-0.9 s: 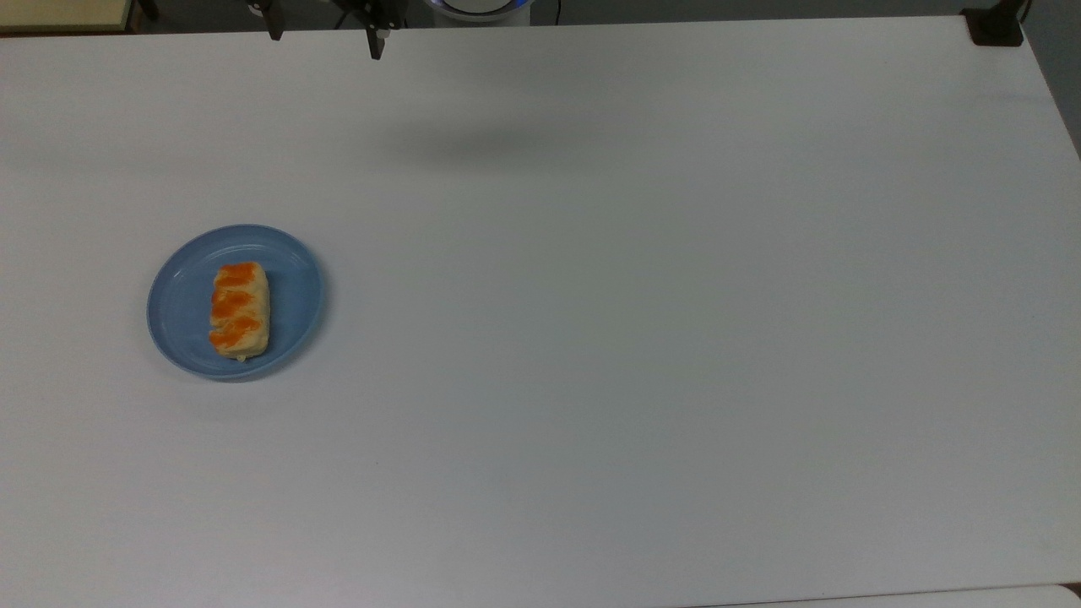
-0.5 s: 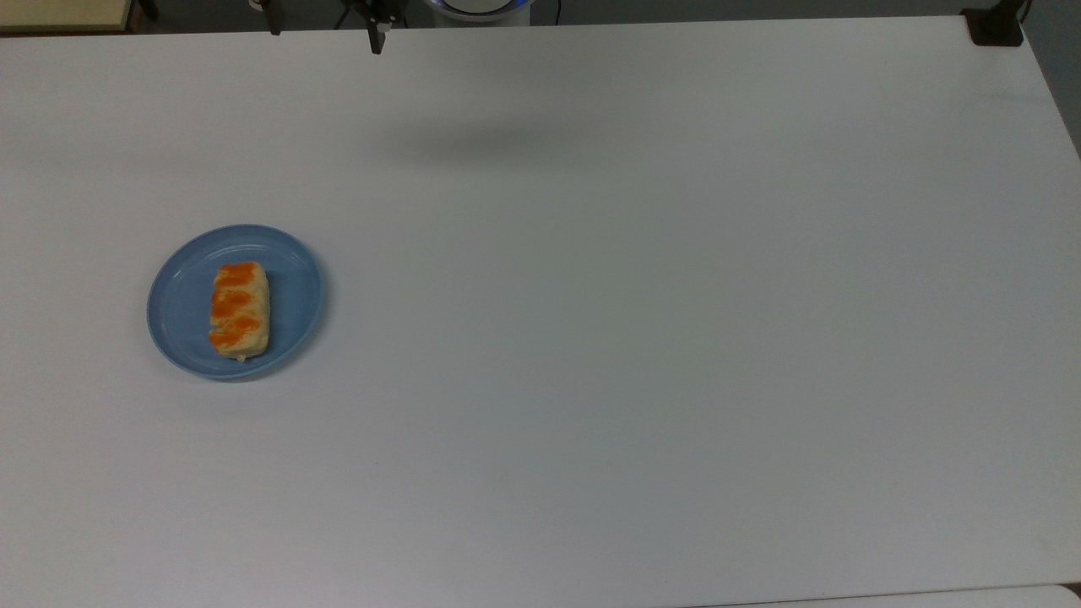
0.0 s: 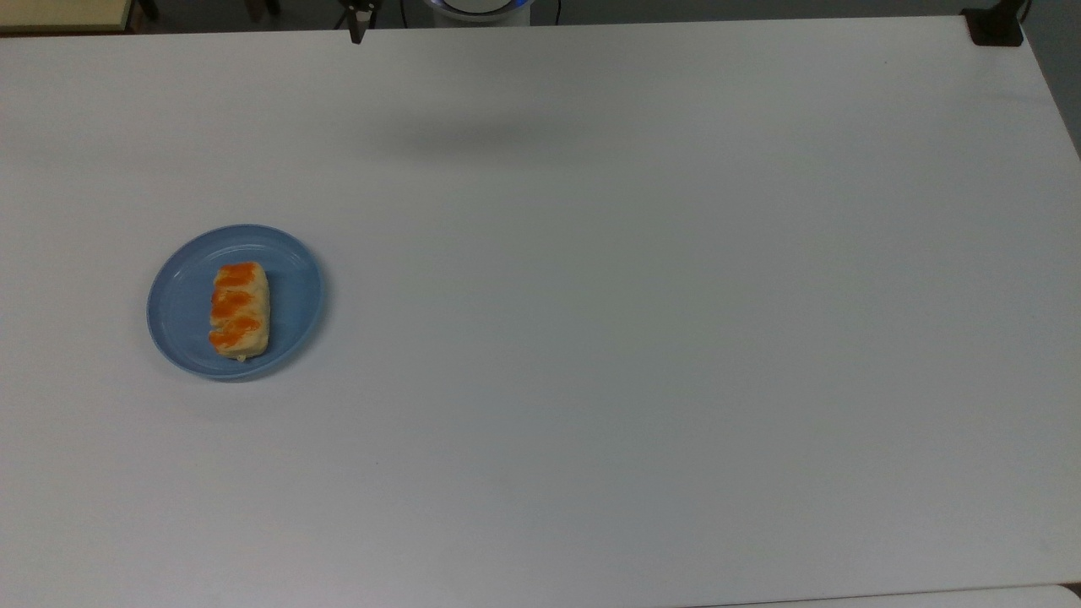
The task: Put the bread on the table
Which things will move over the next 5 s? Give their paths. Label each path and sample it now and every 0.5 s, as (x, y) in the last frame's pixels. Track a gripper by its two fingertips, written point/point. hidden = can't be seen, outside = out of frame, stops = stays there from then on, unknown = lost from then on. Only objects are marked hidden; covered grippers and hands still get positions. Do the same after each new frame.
golden bread roll: (240, 311) (240, 311) (240, 311) (240, 311) (240, 311) (240, 311) (239, 311) (233, 311) (228, 312) (238, 306) (359, 290)
black two-finger gripper: (255, 22)/(356, 42) (252, 20)/(353, 42) (252, 17)/(355, 39) (256, 1)/(357, 21) (247, 15)/(351, 32) (166, 146)/(264, 163) (161, 250)/(247, 265) (180, 281)/(243, 285) (196, 300)/(235, 298) (212, 288)/(239, 289) (331, 274)/(358, 272)

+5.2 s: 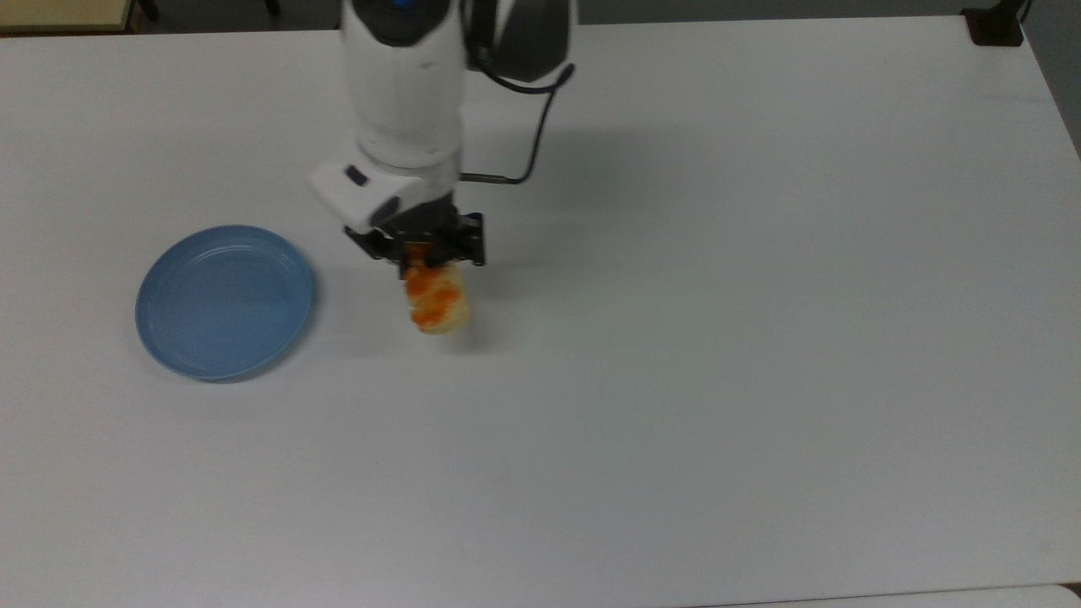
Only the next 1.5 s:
golden bread roll: (432, 285) (505, 301) stops
black two-finger gripper: (404, 272)/(431, 267) (473, 286)/(509, 283) (431, 269)/(513, 274) (338, 108)/(436, 123)

